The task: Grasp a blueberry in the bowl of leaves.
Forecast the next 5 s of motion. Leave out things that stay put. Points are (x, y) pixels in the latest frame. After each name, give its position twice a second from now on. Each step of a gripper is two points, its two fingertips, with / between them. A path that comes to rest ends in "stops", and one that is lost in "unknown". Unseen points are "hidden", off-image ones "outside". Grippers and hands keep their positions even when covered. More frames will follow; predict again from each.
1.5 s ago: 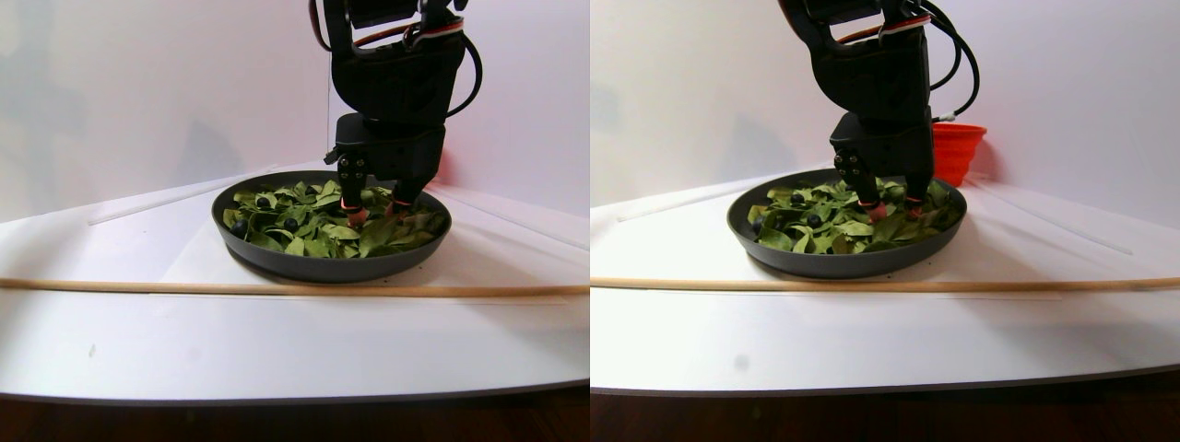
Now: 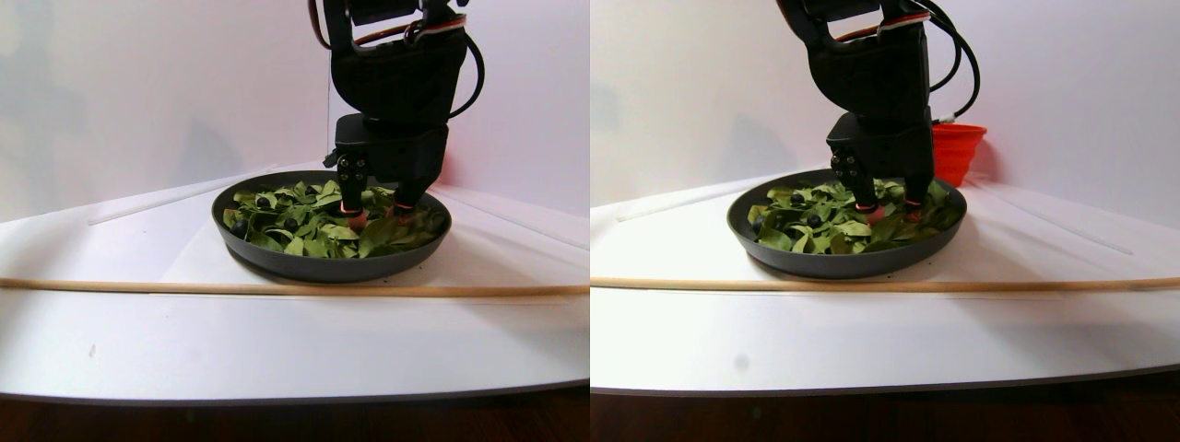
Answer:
black gripper with red fingertips: (358, 227)/(400, 217) (353, 216)/(391, 210) (348, 206)/(382, 203) (328, 203)/(363, 201) (313, 203)/(348, 203) (295, 199)/(330, 197) (284, 203)/(319, 201) (279, 213)/(314, 213) (280, 217)/(315, 219) stops

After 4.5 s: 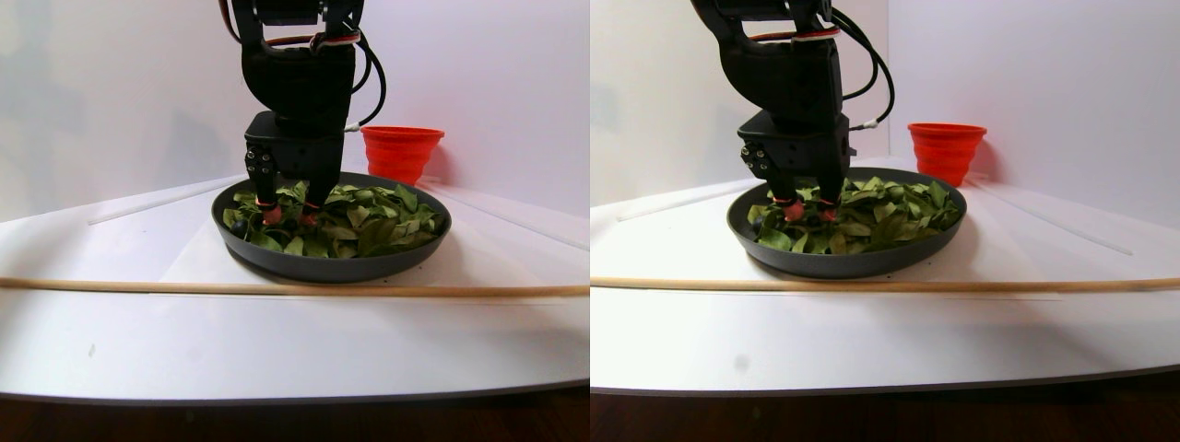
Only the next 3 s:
black gripper with red fingertips: (273, 223)/(310, 225) (277, 225)/(312, 227) (277, 227)/(312, 228) (282, 227)/(312, 227) (290, 223)/(320, 223) (298, 219)/(328, 219) (306, 215)/(336, 215)

